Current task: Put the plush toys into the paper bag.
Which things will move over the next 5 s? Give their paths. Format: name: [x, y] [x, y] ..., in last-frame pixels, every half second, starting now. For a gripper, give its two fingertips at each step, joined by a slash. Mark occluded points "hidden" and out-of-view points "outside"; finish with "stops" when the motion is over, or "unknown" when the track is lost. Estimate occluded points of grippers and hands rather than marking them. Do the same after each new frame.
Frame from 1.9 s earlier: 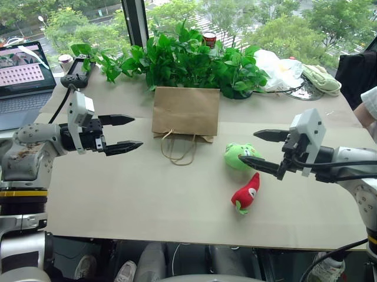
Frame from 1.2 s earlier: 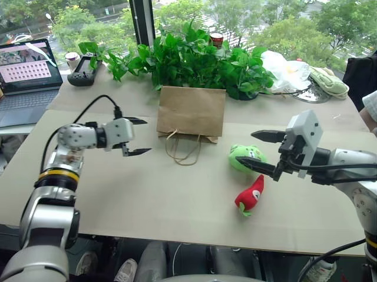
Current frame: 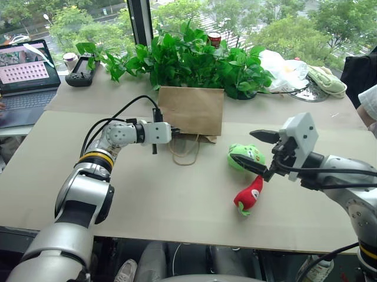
brown paper bag: [189, 113] [186, 120] [183, 124] [184, 124] [186, 117] [186, 118] [187, 120] [187, 119] [188, 118] stops
green plush toy: [243, 157] [243, 157] [243, 157] [243, 157] [243, 157] [243, 157] [243, 157] [244, 157] [245, 154] [247, 143] [230, 133]
left gripper: [180, 129]/[180, 132] [176, 131]/[176, 134] [172, 119]/[172, 121] [173, 116]/[173, 118] [175, 104]/[174, 106] [174, 102]/[174, 104] [174, 102]/[174, 105] [174, 102]/[174, 105] [175, 99]/[175, 101] [175, 93]/[175, 95] [177, 92]/[177, 94]
right gripper: [249, 133]/[230, 155] [245, 137]/[226, 157] [226, 142]/[215, 152] [203, 145]/[200, 149] [198, 149]/[196, 151] [201, 144]/[199, 146] [212, 139]/[207, 143] [250, 143]/[233, 156] [249, 145]/[234, 159] [254, 136]/[241, 147] [238, 127]/[225, 138]

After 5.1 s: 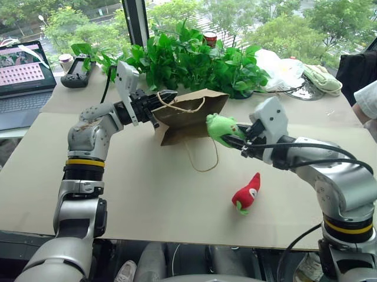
green plush toy: [226, 131] [198, 129] [200, 117] [196, 120] [194, 119] stops
red chili plush toy: [246, 194] [246, 194] [246, 194] [246, 194] [246, 194] [246, 194] [231, 161] [216, 127] [194, 120] [189, 123] [190, 124]
left gripper: [177, 92]/[177, 94] [179, 92]/[179, 95] [181, 92]/[181, 95] [181, 93]/[181, 95] [183, 95]/[183, 97] [183, 94]/[183, 96] [183, 94]/[183, 96] [182, 94]/[182, 96] [183, 94]/[183, 96] stops
right gripper: [234, 125]/[221, 137] [206, 123]/[194, 135] [207, 110]/[197, 124] [221, 119]/[204, 140] [247, 177]/[245, 207] [247, 187]/[245, 205] [234, 155]/[231, 169] [221, 122]/[216, 132] [197, 115]/[191, 127] [200, 109]/[191, 127] [216, 138]/[196, 154]

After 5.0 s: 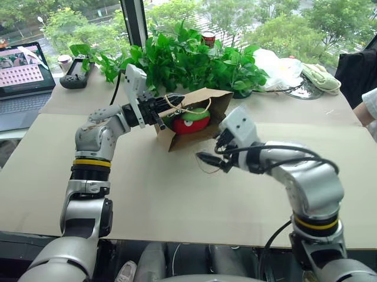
brown paper bag: [193, 118] [194, 118] [194, 118] [194, 113] [195, 129] [196, 129] [196, 129] [196, 129] [198, 129] [194, 127] [195, 126]
green plush toy: [194, 117] [195, 117] [195, 117] [198, 113] [195, 126] [197, 125] stops
red chili plush toy: [190, 124] [190, 123] [190, 123] [194, 119] [197, 125] [194, 131] [195, 133] [194, 133] [196, 133] [189, 130] [188, 129]
left gripper: [185, 96]/[184, 98] [185, 96]/[184, 98] [185, 96]/[184, 98] [188, 90]/[188, 93] [183, 103]/[183, 106] [186, 105]/[190, 106] [157, 114]/[167, 115] [154, 130]/[168, 138] [164, 140]/[177, 157] [175, 135]/[191, 153] [177, 132]/[194, 147]
right gripper: [216, 138]/[196, 154] [199, 147]/[185, 162] [194, 155]/[191, 157] [203, 133]/[201, 136] [211, 124]/[209, 126] [217, 114]/[201, 129] [240, 97]/[219, 120] [223, 146]/[219, 152] [207, 131]/[206, 133] [201, 125]/[199, 127] [199, 125]/[197, 127]

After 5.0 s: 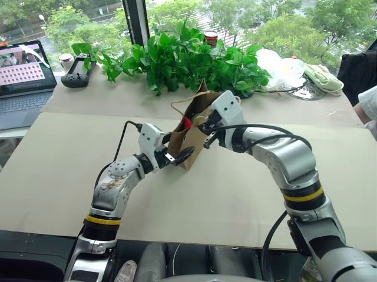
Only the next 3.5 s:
brown paper bag: [195, 126] [199, 123] [203, 120] [199, 140] [197, 167] stops
green plush toy: [198, 124] hidden hidden hidden hidden [214, 168] stops
red chili plush toy: [188, 129] [191, 124] [194, 120] [190, 137] [188, 162] [191, 163] [188, 163] [188, 163]
left gripper: [177, 132]/[194, 147] [181, 132]/[191, 141] [186, 132]/[188, 134] [177, 146]/[178, 148] [168, 164]/[170, 167] [166, 156]/[174, 170] [159, 143]/[160, 163] [137, 127]/[135, 145]
right gripper: [199, 125]/[197, 127] [203, 131]/[201, 133] [207, 139]/[206, 140] [232, 136]/[232, 138] [250, 132]/[249, 134] [252, 140]/[251, 142] [256, 140]/[256, 142] [256, 147]/[256, 149]

